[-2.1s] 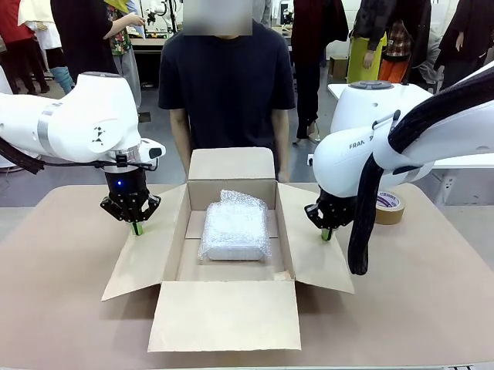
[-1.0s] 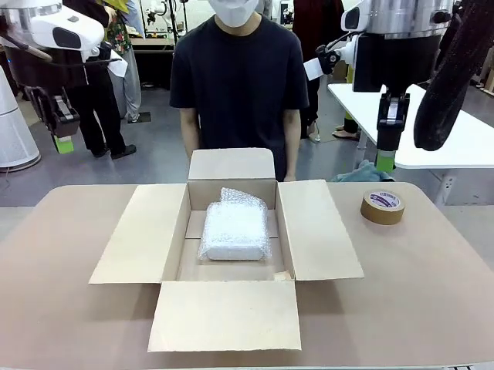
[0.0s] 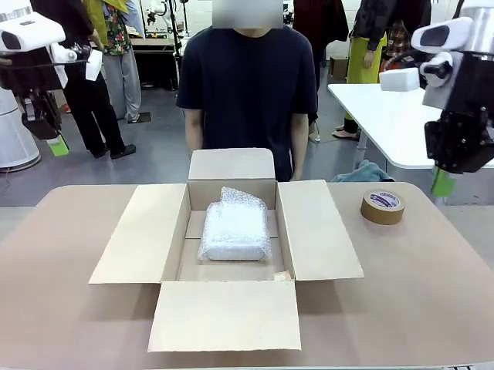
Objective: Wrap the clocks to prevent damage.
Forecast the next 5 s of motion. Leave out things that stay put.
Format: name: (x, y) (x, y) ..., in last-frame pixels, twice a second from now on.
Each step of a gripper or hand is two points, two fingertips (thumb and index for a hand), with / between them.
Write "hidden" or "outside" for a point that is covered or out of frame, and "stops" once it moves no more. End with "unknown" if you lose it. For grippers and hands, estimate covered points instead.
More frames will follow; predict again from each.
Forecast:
hand on the left: outside outside outside outside (205, 174)/(199, 183) (202, 168)/(190, 182) (163, 249)/(153, 285) (168, 232)/(174, 269) (197, 213)/(189, 248) (203, 215)/(191, 246) (208, 217)/(192, 245)
hand on the right: (291, 184)/(294, 193) (274, 164)/(273, 173) (264, 160)/(257, 168) (257, 159)/(249, 166) (242, 175)/(238, 183) (238, 177)/(236, 185) (234, 179)/(236, 186) (235, 179)/(236, 186) (240, 179)/(241, 186) (252, 179)/(253, 187) (264, 178)/(265, 188)
robot's left gripper: (62, 153)/(62, 153) (61, 161)/(61, 161) (43, 171)/(43, 171) stops
robot's right gripper: (438, 194)/(439, 195) (430, 180)/(430, 180) (409, 175)/(409, 175) (411, 184)/(411, 184) stops

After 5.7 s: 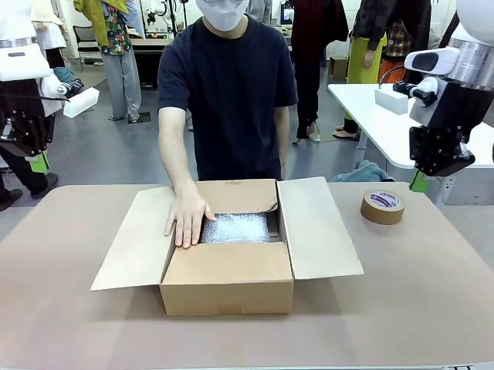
hand on the right: (282, 178)/(282, 189) (284, 181)/(285, 190) (289, 179)/(289, 188) stops
robot's right gripper: (415, 191)/(416, 191) (415, 191)/(416, 191) (416, 190)/(416, 191) (416, 190)/(416, 190) (398, 190)/(398, 190) (398, 195)/(398, 196) (391, 197)/(391, 197) (372, 209)/(372, 210) (352, 227)/(352, 228) (326, 223)/(327, 223) (310, 208)/(310, 208)

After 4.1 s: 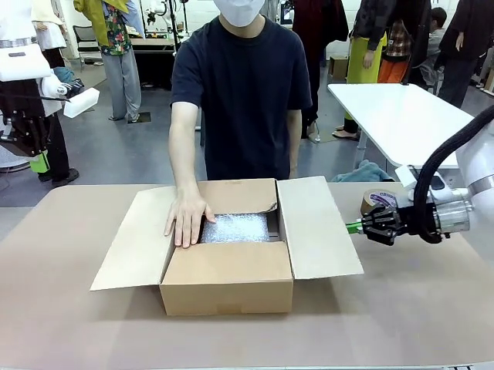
hand on the left: (215, 221)/(193, 244) (215, 221)/(194, 244) (214, 222)/(194, 244) (214, 222)/(193, 244) (211, 222)/(190, 244) (213, 225)/(194, 245) (218, 226)/(200, 247) (218, 225)/(200, 245) (210, 211)/(197, 227) (201, 194)/(194, 206) (196, 184)/(192, 193)
robot's right gripper: (347, 229)/(347, 229) (324, 217)/(324, 217) (304, 210)/(304, 211) (281, 216)/(281, 216) (279, 215)/(279, 215) (272, 200)/(272, 200) (271, 192)/(271, 192) (272, 209)/(272, 209) (272, 216)/(272, 216) stops

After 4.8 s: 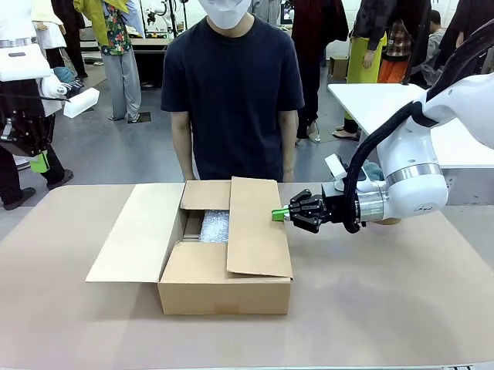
robot's left gripper: (41, 171)/(41, 171) (41, 171)/(41, 171) (41, 171)/(41, 171) (42, 172)/(42, 171) (58, 180)/(58, 180) (83, 214)/(83, 214) (81, 215)/(81, 215) (84, 222)/(84, 222) (104, 235)/(104, 235) (118, 234)/(118, 234) (125, 231)/(125, 231)

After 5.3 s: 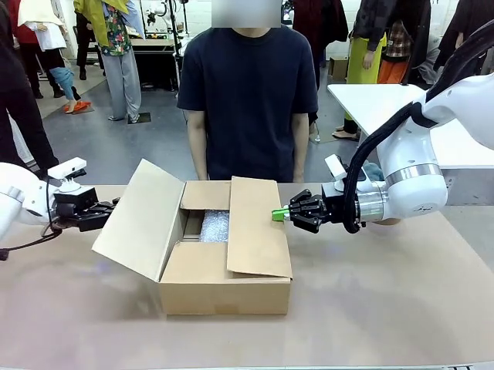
roll of brown packing tape: (383, 207) (383, 207) (383, 207) (383, 207) (383, 207) (383, 207) (353, 184) (283, 144) (241, 140) (231, 155) (231, 172)
hand on the left: outside outside outside outside outside outside outside (251, 126)/(251, 133) (244, 125)/(243, 131) (233, 160)/(231, 165) (231, 187)/(231, 192)
hand on the right: (294, 183)/(296, 193) (294, 183)/(296, 193) (294, 183)/(296, 193) (294, 183)/(297, 193) (304, 182)/(309, 191) (348, 185)/(361, 191) (342, 170)/(350, 177) (277, 127)/(276, 139) (242, 120)/(242, 131) (230, 130)/(221, 142) (229, 148)/(216, 157)
robot's left gripper: (134, 220)/(134, 220) (152, 223)/(152, 223) (173, 214)/(173, 214) (182, 224)/(182, 224) (186, 230)/(186, 230) stops

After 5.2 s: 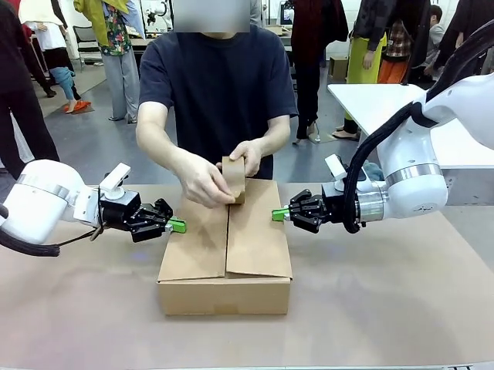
roll of brown packing tape: (234, 180) (226, 181) (224, 186) (227, 189) (227, 190) (224, 191) (224, 182) (224, 170) (227, 172) (229, 177) (230, 181)
hand on the left: (232, 195)/(234, 201) (216, 233)/(218, 239) (225, 266)/(227, 274) (226, 290)/(228, 300) (239, 286)/(234, 296) (255, 273)/(238, 297) (258, 272)/(237, 299) (257, 273)/(237, 299) (257, 274)/(237, 299) (258, 272)/(239, 298) (255, 245)/(242, 275)
hand on the right: (232, 157)/(218, 165) (225, 157)/(211, 166) (222, 166)/(208, 174) (226, 175)/(210, 178) (225, 178)/(210, 180) (218, 170)/(224, 179) (218, 159)/(227, 169) (220, 149)/(227, 158) (225, 155)/(222, 160) (229, 166)/(217, 165) (230, 171)/(218, 171)

